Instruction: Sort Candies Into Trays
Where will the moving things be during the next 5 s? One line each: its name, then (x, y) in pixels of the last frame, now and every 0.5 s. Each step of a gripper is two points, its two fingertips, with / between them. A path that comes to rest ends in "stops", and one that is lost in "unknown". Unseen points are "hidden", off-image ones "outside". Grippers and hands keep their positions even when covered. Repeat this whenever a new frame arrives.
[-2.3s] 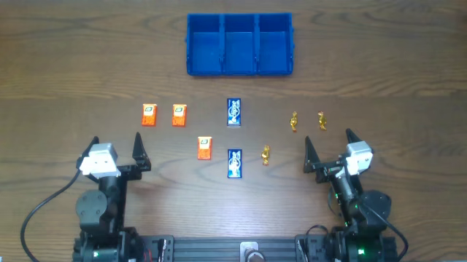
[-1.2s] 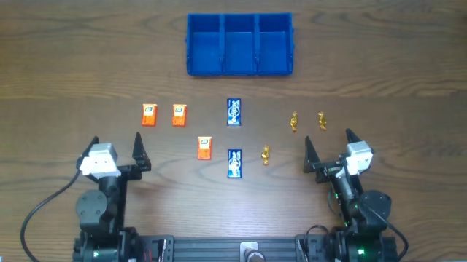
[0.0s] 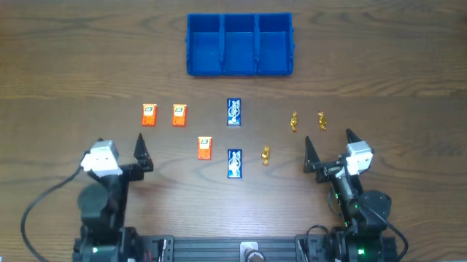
orange Tic Tac box: (149, 115) (149, 115) (149, 115) (149, 115) (149, 115) hidden (206, 48) (205, 51) (203, 56) stops
robot's left gripper: (107, 133)/(145, 132) (127, 102)/(161, 100) (136, 116)/(167, 116) (135, 103)/(165, 106) (144, 106)/(159, 108) (152, 80)/(164, 81) (203, 23)/(215, 23) (196, 29)/(216, 28) (165, 28)/(206, 27) (172, 103)/(203, 104) (172, 111)/(200, 111)

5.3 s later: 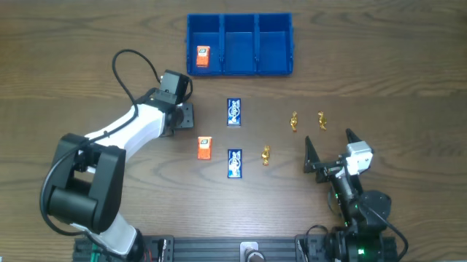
robot's left gripper: (178, 111)/(192, 111) (187, 87)/(197, 87) (207, 29)/(219, 30) (190, 31)/(219, 31) (187, 89)/(225, 92) (193, 142)/(223, 141) (201, 146)/(230, 147) (207, 146)/(218, 146) (211, 78)/(224, 78) (199, 30)/(210, 30) (202, 31)/(214, 30)

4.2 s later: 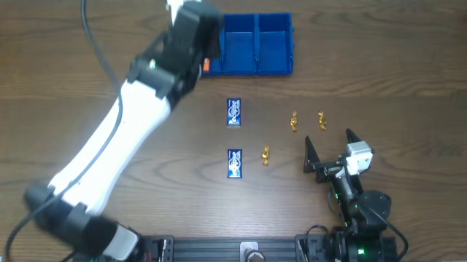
robot's left gripper: (198, 19)/(212, 18) (197, 33)/(208, 32) (198, 31)/(219, 30) outside (82, 109)/(130, 110) (117, 130)/(156, 134) stops
robot's right gripper: (308, 138)/(346, 130) (308, 138)/(346, 130) (308, 138)/(346, 130) (308, 138)/(346, 130) (308, 138)/(346, 130) (308, 138)/(346, 130) (308, 138)/(346, 130) (300, 138)/(333, 130) (251, 138)/(284, 132) (217, 175)/(250, 168) (221, 169)/(250, 166)

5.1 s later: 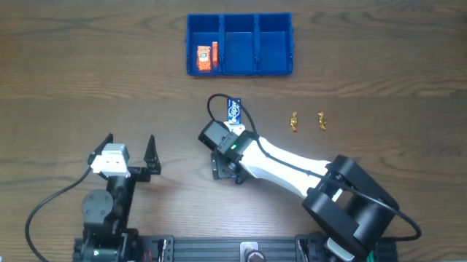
blue Eclipse mint tin: (235, 164) (235, 164) (236, 164) hidden hidden (237, 57) stops
robot's right gripper: (222, 168)/(248, 165) (225, 165)/(241, 164) (233, 162)/(243, 161) (229, 36)/(241, 35) (236, 33)/(246, 32) (224, 41)/(257, 38) (215, 106)/(249, 102) (219, 118)/(249, 116) (232, 117)/(240, 117) (230, 66)/(241, 66) (238, 35)/(248, 35)

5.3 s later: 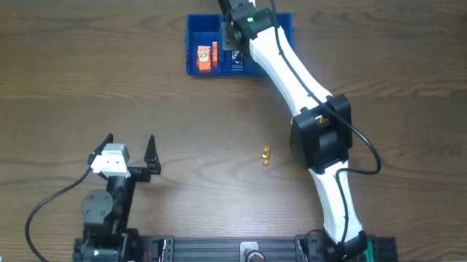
gold wrapped candy: (266, 155) (266, 155) (266, 155) (266, 155) hidden hidden hidden hidden hidden hidden (273, 59)
robot's right gripper: (236, 38)/(246, 38) (228, 40)/(252, 39) (240, 97)/(266, 93) (258, 148)/(281, 147) (254, 156)/(274, 156) (258, 156)/(270, 156) (262, 156)/(266, 156) (271, 37)/(277, 38) (275, 37)/(280, 37) (268, 38)/(292, 38) (283, 113)/(305, 114)

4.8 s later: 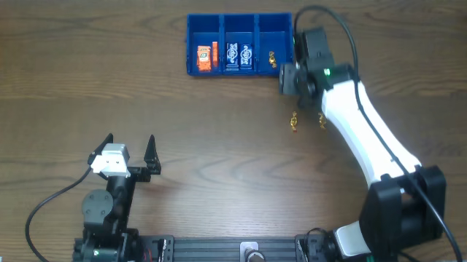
gold wrapped candy: (294, 122) hidden hidden hidden hidden hidden hidden (263, 61) stops
robot's right gripper: (285, 77)/(310, 78) (280, 121)/(301, 122) (284, 119)/(303, 121) (289, 119)/(298, 120) (290, 103)/(294, 104) (271, 30)/(276, 30) (269, 35)/(278, 35) (283, 48)/(306, 47) (321, 106)/(341, 109) (317, 116)/(335, 119) (315, 118)/(333, 121)

